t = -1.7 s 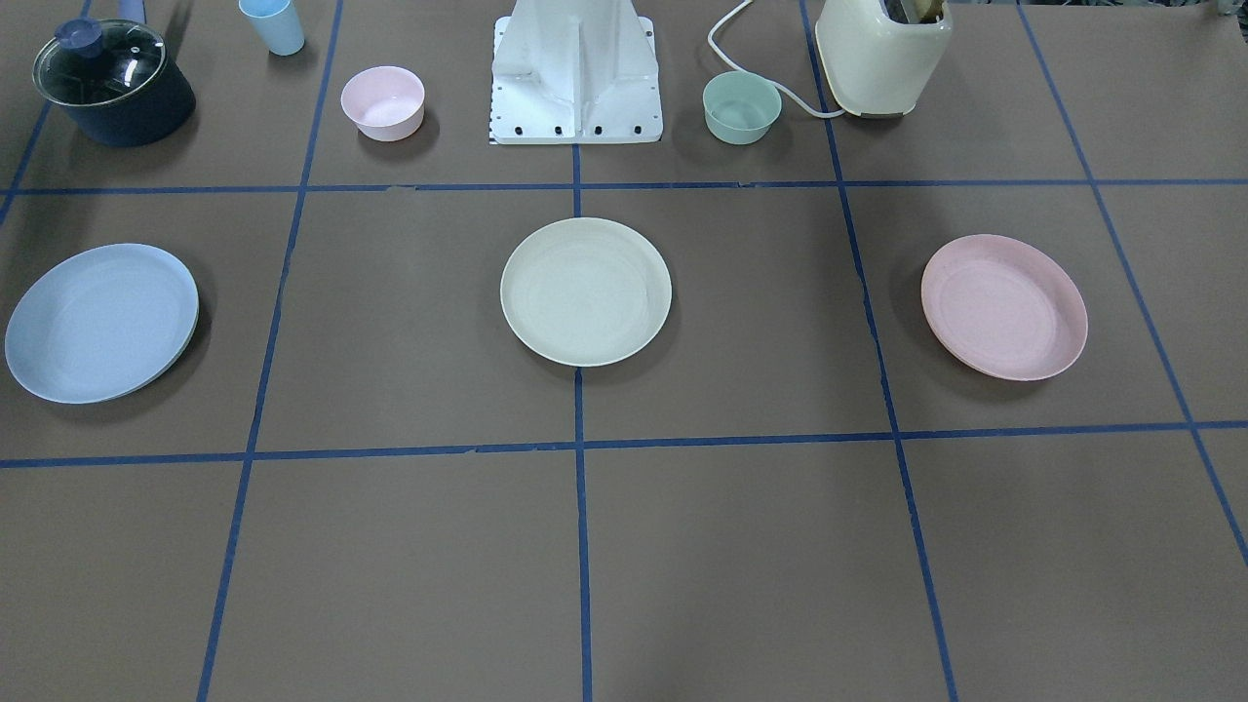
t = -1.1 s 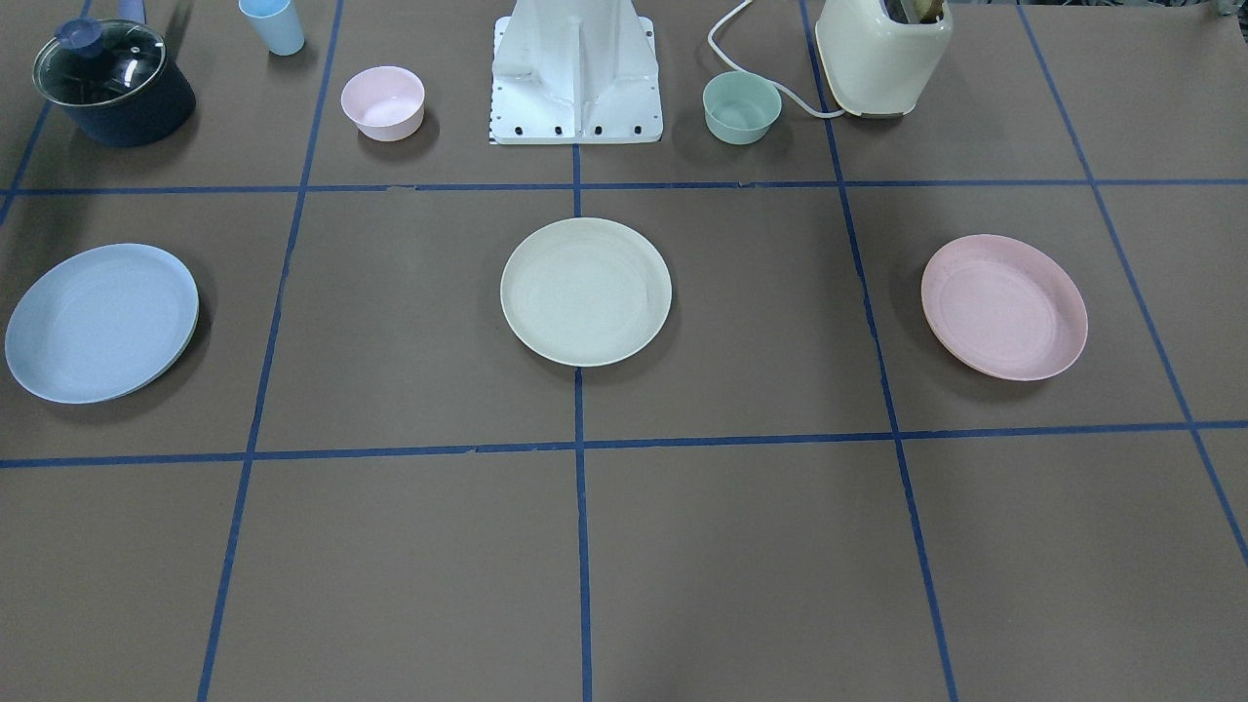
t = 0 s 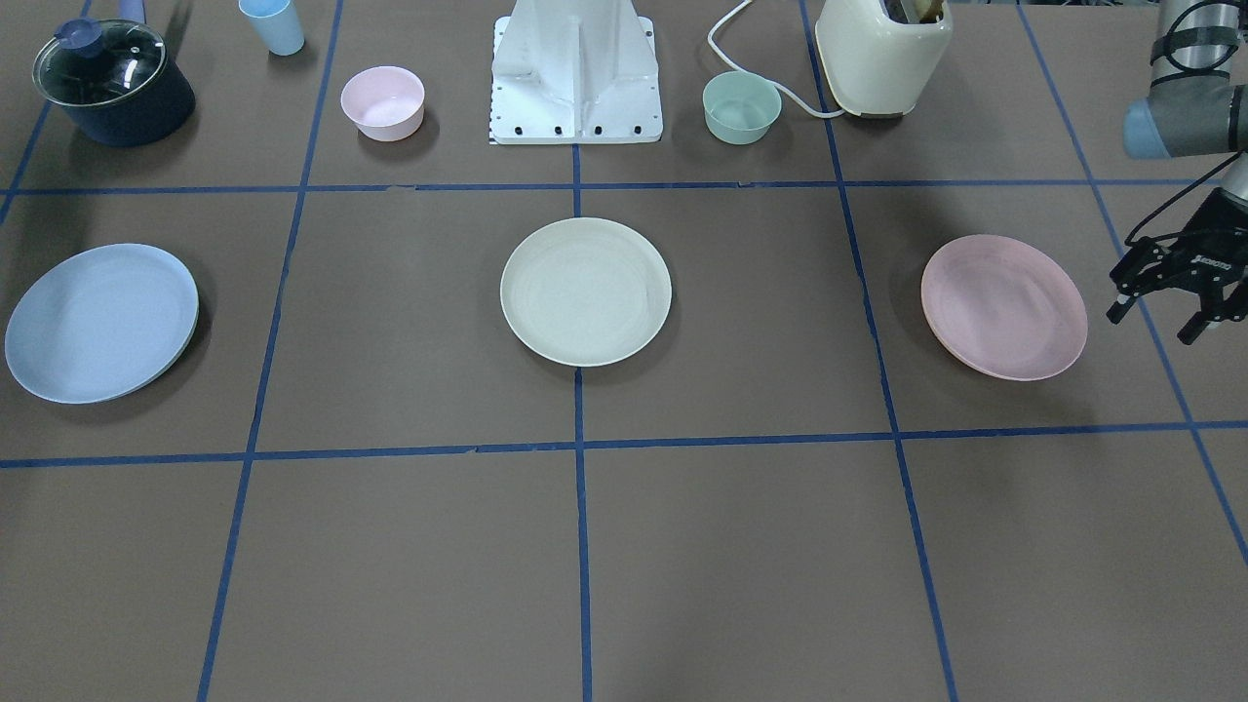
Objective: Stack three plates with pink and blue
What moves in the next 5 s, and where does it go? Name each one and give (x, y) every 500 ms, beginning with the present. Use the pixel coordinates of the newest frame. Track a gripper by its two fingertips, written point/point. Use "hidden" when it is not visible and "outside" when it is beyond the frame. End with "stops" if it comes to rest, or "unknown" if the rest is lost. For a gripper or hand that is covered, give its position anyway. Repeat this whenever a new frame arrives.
pink plate: (1004, 306) (994, 302) (984, 299) (974, 295) (906, 275) (757, 263) (658, 268) (605, 283) (585, 289) stops
robot's left gripper: (1170, 342)/(1105, 323) (1104, 332)/(1061, 319) (1075, 323)/(1066, 320) (1061, 317)/(1059, 316) (1003, 295)/(1000, 294) (853, 278)/(850, 277) (707, 269)/(704, 269) (675, 276)/(671, 275) (730, 286)/(682, 271) (915, 295)/(845, 262) (981, 298)/(908, 265)
robot's right gripper: outside outside outside outside outside outside outside outside outside (33, 329)/outside (46, 307)/outside

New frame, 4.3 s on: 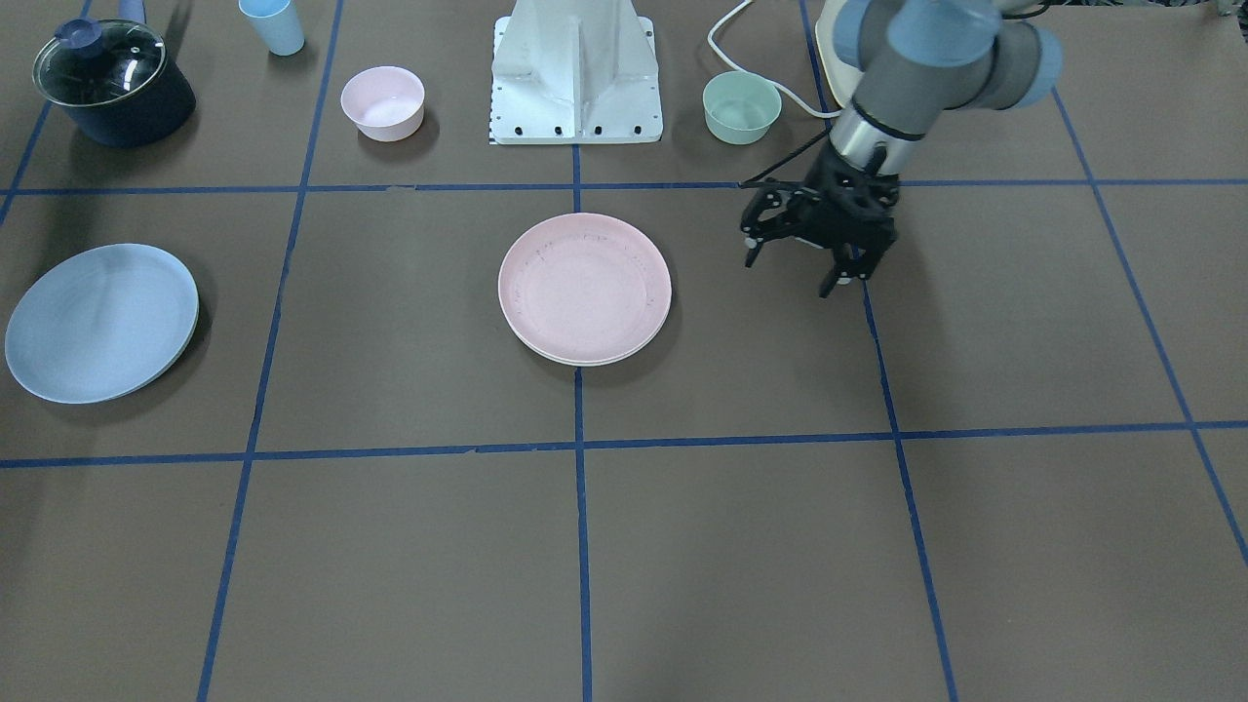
blue plate: (101, 324) (101, 324) (101, 324) (101, 324) (119, 314) (167, 319) (266, 329) (421, 304) (568, 281) (578, 284) (585, 287)
robot's left gripper: (817, 291)/(753, 264) (969, 298)/(896, 265) (983, 299)/(909, 266) (984, 299)/(910, 266) (985, 299)/(911, 266) (1012, 301)/(934, 269) (1133, 298)/(1048, 276) (1242, 286)/(1150, 271) outside/(1161, 269) stops
robot's right gripper: outside (42, 313)/outside (51, 308)/outside (58, 311)/(2, 319) (53, 326)/(42, 328) (84, 329)/(80, 330) (185, 372)/(182, 374) (401, 335)/(398, 336) (500, 280)/(497, 280) (510, 280)/(507, 280) (511, 274)/(461, 280)

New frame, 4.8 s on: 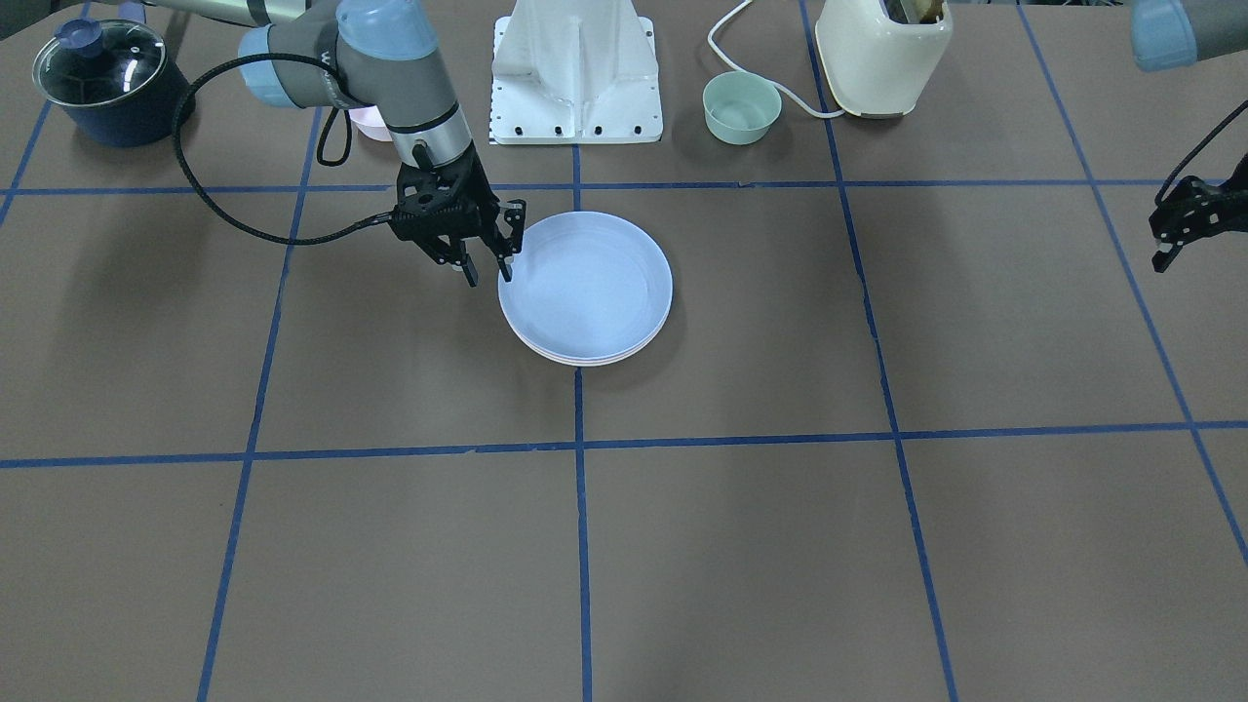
robot's left gripper: outside/(1162, 267) (1246, 271)/(1163, 259) outside/(1234, 236) outside outside outside stops
robot's right gripper: (513, 280)/(482, 285) (472, 284)/(397, 293) (261, 351)/(166, 372) outside outside outside outside stops

